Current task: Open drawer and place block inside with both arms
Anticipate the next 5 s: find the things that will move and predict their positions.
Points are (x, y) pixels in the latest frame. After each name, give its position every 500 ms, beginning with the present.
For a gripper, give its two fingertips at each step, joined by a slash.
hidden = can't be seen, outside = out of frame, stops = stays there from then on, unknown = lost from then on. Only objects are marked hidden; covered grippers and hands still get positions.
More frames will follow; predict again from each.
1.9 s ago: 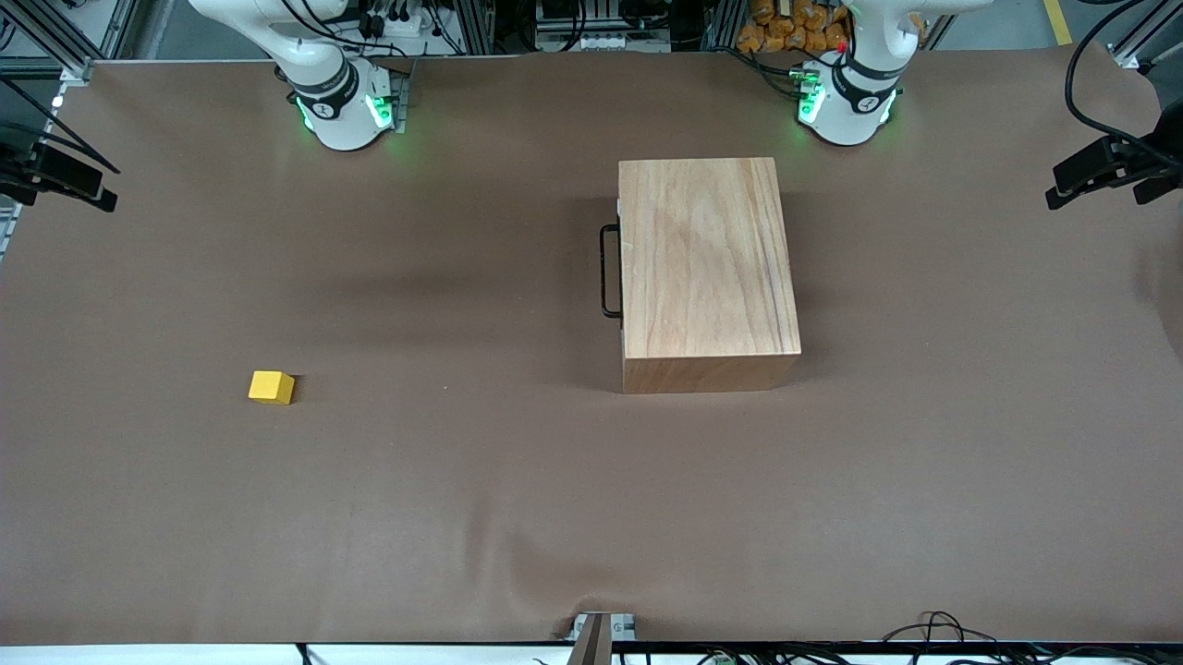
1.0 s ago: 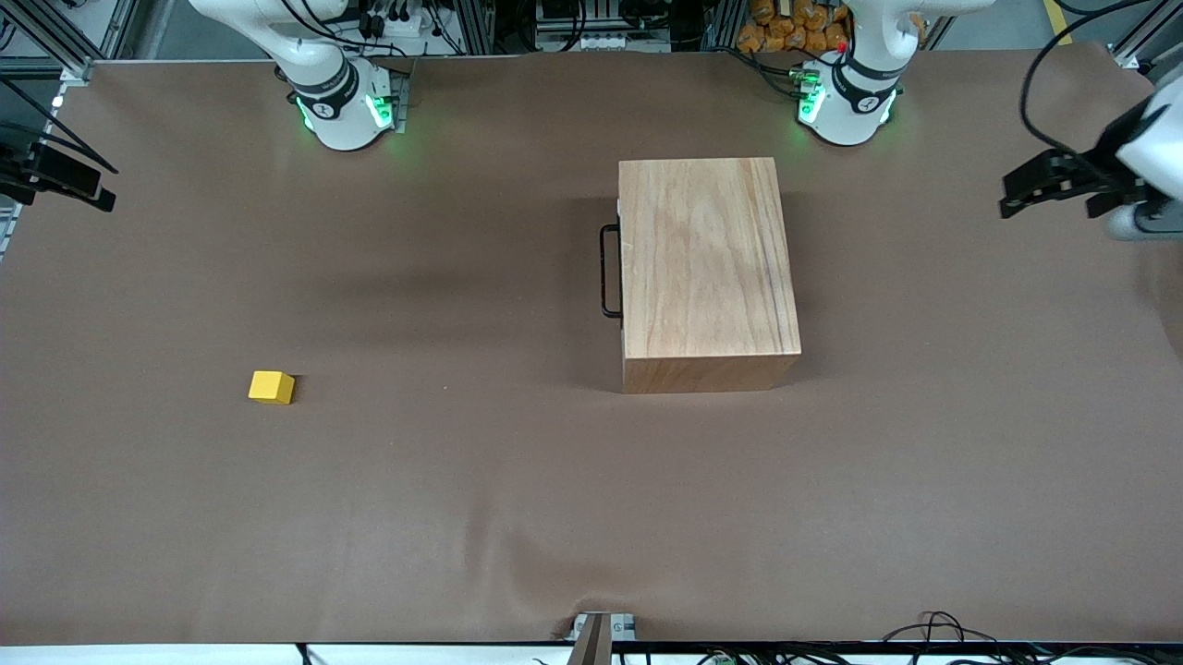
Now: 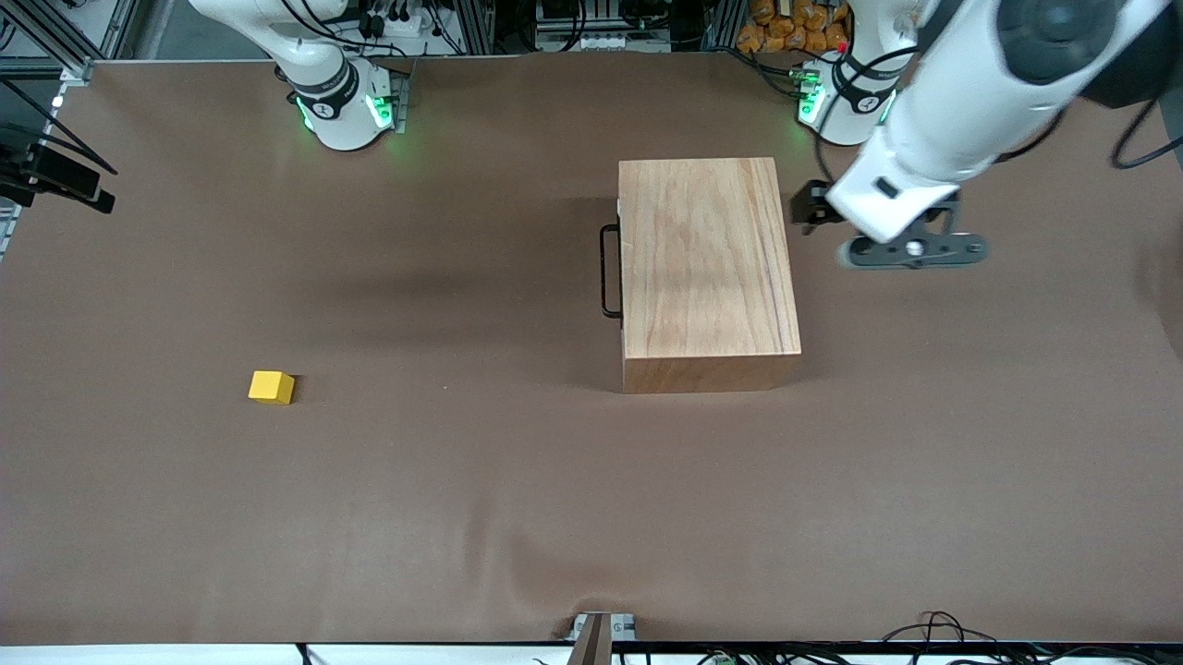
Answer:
wooden drawer with black handle: (695, 272) (695, 272) (695, 272) (695, 272) (695, 272) (695, 272) (695, 272) (695, 272) (695, 272) (680, 272) (665, 272)
robot's left gripper: (807, 228)/(881, 226) (703, 226)/(773, 221) (606, 229)/(669, 221) (565, 252)/(622, 240) (544, 269)/(599, 257) (545, 275)/(597, 265) (551, 272)/(600, 263) (557, 267)/(606, 258) (556, 269)/(605, 261) (538, 270)/(588, 265) (514, 266)/(565, 263)
robot's right gripper: (36, 200)/(110, 206) (40, 206)/(113, 211) (44, 211)/(117, 215) (45, 213)/(118, 218) (49, 219)/(121, 224) (55, 227)/(126, 232) (63, 238)/(134, 243) (78, 260)/(147, 265) (99, 297)/(164, 303) (152, 358)/(209, 365) (207, 380)/(257, 387)

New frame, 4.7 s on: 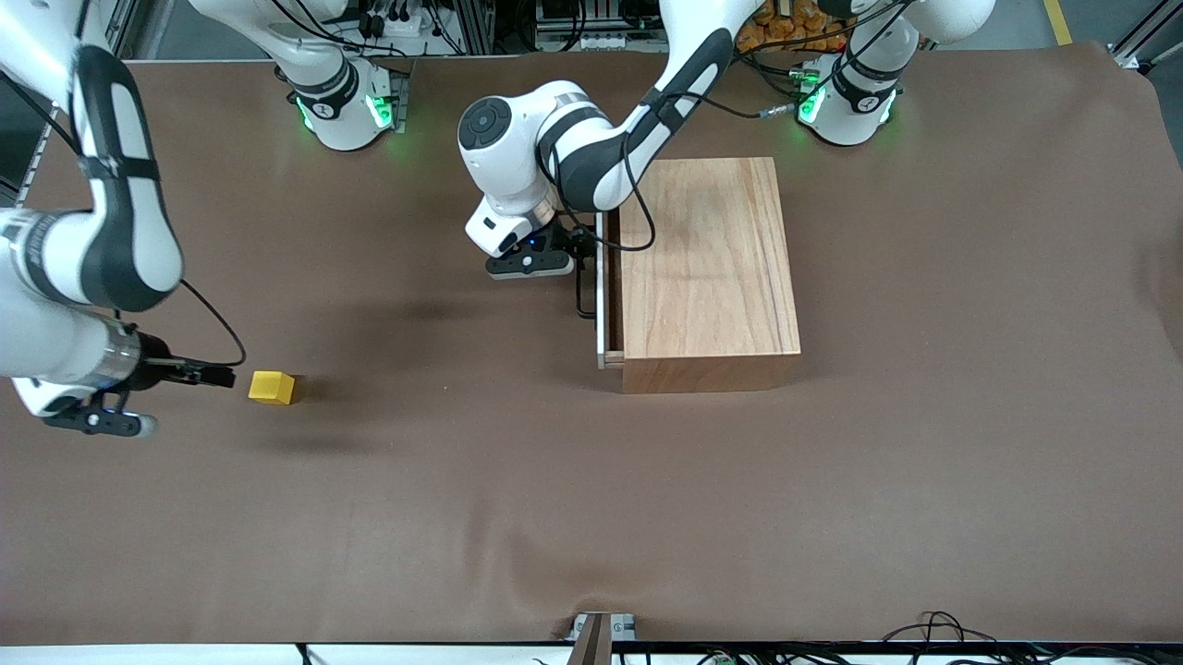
yellow block: (272, 388) (272, 388) (271, 388) (266, 392) (230, 399) (176, 366) (248, 322) (400, 298) (520, 290) (559, 287) (580, 283)
wooden drawer with black handle: (675, 272) (660, 272) (645, 272) (626, 272) (606, 272) stops
robot's left gripper: (530, 268)/(580, 264) (512, 265)/(562, 263) (501, 263)/(551, 263) (481, 252)/(532, 255) (459, 238)/(511, 244) (446, 228)/(501, 234) (491, 250)/(554, 254) (596, 296)/(664, 298) (726, 323)/(797, 327) (847, 306)/(921, 311) (929, 226)/(1009, 225)
robot's right gripper: (173, 372)/(227, 379) (219, 380)/(268, 387) (248, 376)/(293, 382) (256, 389)/(283, 392) (218, 403)/(248, 404) (165, 367)/(199, 365) (215, 317)/(250, 310) (392, 293)/(428, 288) (515, 285)/(548, 281) (549, 278)/(580, 275) (564, 276)/(595, 273)

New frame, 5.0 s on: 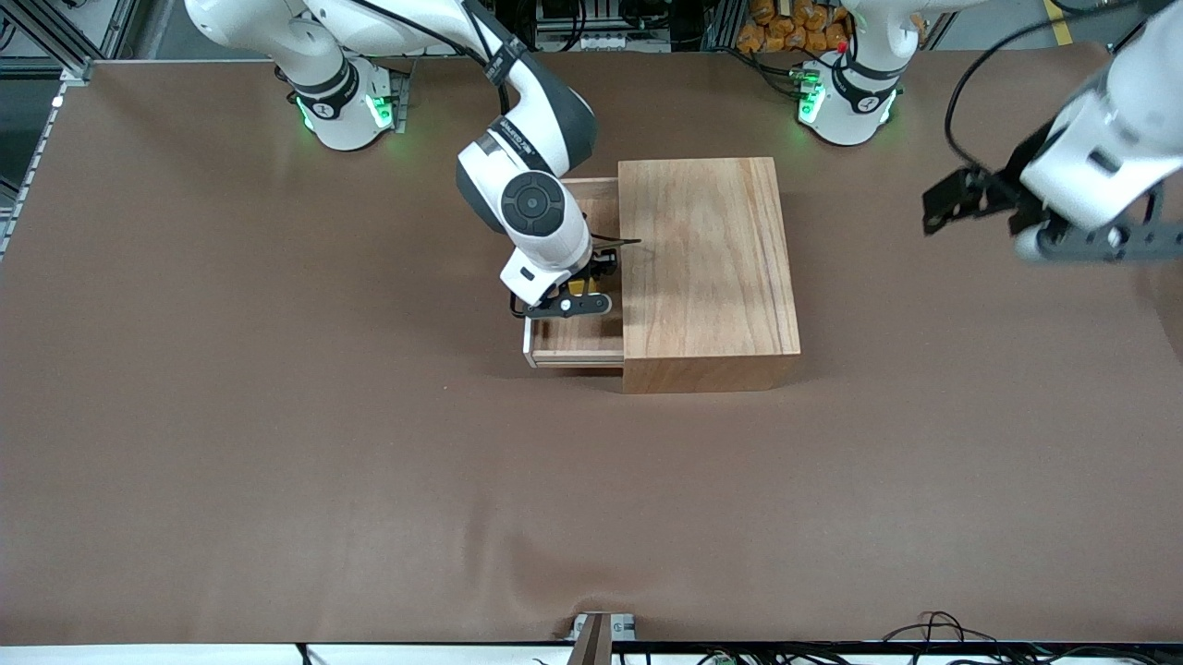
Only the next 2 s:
robot's left gripper: (929, 226)/(1009, 225) (1008, 182)/(1092, 178) (1021, 210)/(1101, 208) (1020, 211)/(1101, 210) (1011, 210)/(1092, 210)
robot's right gripper: (564, 276)/(595, 273) (546, 278)/(600, 273) (428, 269)/(490, 267) (185, 284)/(249, 281) (49, 226)/(125, 222)

